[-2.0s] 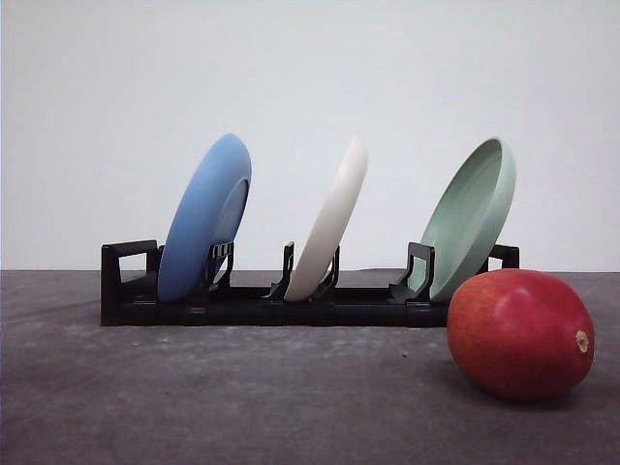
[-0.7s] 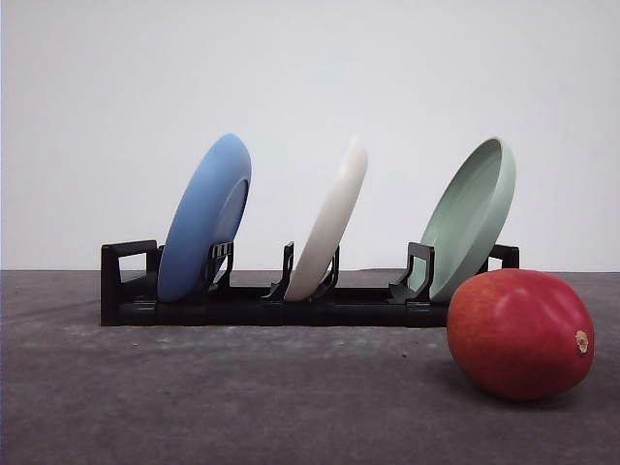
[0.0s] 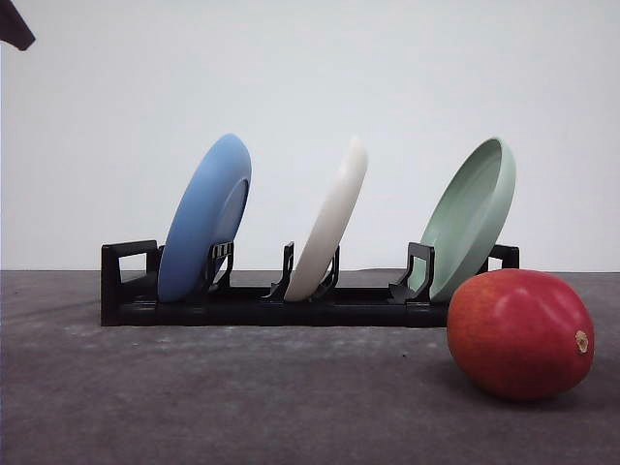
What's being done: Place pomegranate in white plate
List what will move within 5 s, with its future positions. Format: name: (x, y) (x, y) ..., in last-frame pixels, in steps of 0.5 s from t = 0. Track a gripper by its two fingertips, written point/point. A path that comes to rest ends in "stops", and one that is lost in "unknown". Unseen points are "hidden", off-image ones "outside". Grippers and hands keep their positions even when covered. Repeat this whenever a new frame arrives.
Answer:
white plate: (327, 219) (327, 219) (327, 219) (327, 219) (327, 219) (325, 213) (321, 172) (305, 119) (248, 114) (221, 138) (253, 260)
robot's left gripper: outside/(5, 64) (87, 38)/(116, 21) (257, 89)/(293, 82) (333, 159)/(374, 157) (350, 191)/(384, 191) (366, 191)/(367, 191) (353, 128)/(354, 128) (327, 44)/(328, 44) outside (255, 121)/(255, 121) (277, 313)/(277, 313)

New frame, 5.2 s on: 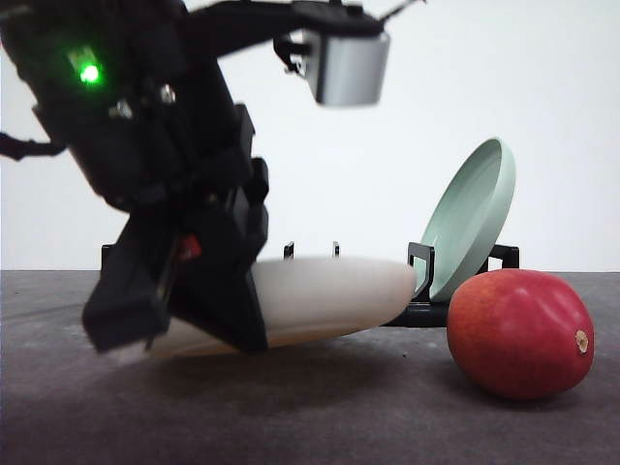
white plate: (265, 309) (253, 372) stops
red pomegranate: (520, 334) (520, 334) (520, 334) (520, 334) (520, 334) (520, 334) (520, 334) (523, 335) (453, 246) (356, 272) (278, 322)
robot's left gripper: (292, 342)/(293, 352) (282, 331)/(292, 401) (201, 193)/(246, 168) (17, 76)/(63, 53) outside stops
robot's right gripper: outside outside outside outside outside (562, 186)/outside (472, 277)/(552, 301) (470, 339)/(533, 354) (418, 249)/(472, 265) (246, 284)/(304, 295) (210, 328)/(296, 338)

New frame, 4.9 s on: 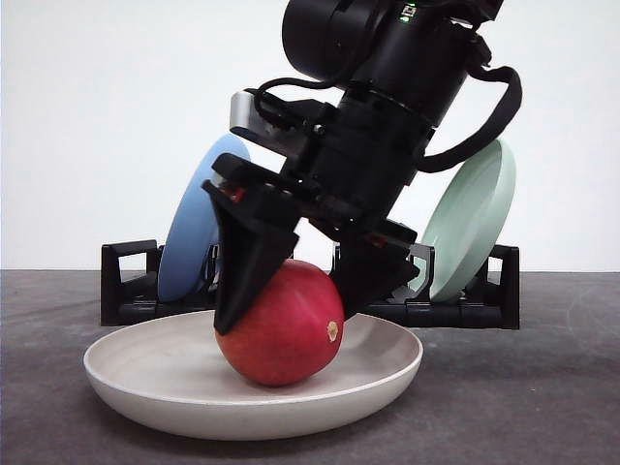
robot's right gripper: (216, 331)/(298, 339) (239, 178)/(315, 201) (411, 174)/(478, 202) (547, 196)/(592, 210) (571, 192)/(576, 194) (571, 192)/(576, 194) (571, 192)/(576, 194) (569, 190)/(574, 191) (581, 184)/(586, 185) outside outside

